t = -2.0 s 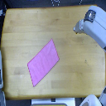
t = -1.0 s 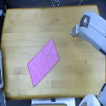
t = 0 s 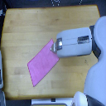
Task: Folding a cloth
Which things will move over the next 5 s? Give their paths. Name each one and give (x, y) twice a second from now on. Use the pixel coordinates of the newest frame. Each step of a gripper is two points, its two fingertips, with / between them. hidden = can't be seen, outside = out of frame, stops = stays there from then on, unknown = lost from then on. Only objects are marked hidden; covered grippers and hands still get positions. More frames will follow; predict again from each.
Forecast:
pink cloth: (43, 62) (43, 62) (43, 62) (43, 62) (43, 62) (43, 62) (44, 62) (44, 61) (45, 60) (46, 60) (45, 61)
robot gripper: (51, 49)/(55, 52) (47, 53)/(51, 55) (48, 53)/(52, 55) (50, 52)/(53, 54) (50, 53)/(54, 54) (51, 52)/(53, 54) (51, 52)/(53, 53) (52, 51)/(53, 52) (53, 51)/(54, 51) (54, 50)/(55, 50) (53, 52)/(54, 52)

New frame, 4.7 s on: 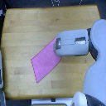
pink cloth: (46, 59) (45, 62) (43, 64) (40, 68) (37, 69) (34, 71) (33, 70) (33, 69) stops
robot gripper: (55, 49)/(55, 50) (52, 53)/(52, 54) (48, 58)/(49, 58) (39, 63)/(40, 64) (31, 66)/(32, 66) (28, 68)/(28, 69) (27, 66)/(28, 67) (27, 64)/(28, 65) (26, 63)/(28, 64) (25, 62)/(29, 64) (24, 57)/(29, 60)

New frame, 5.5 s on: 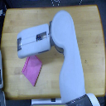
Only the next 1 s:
robot gripper: (22, 47)/(27, 50) (21, 29)/(27, 33) (27, 19)/(32, 24)

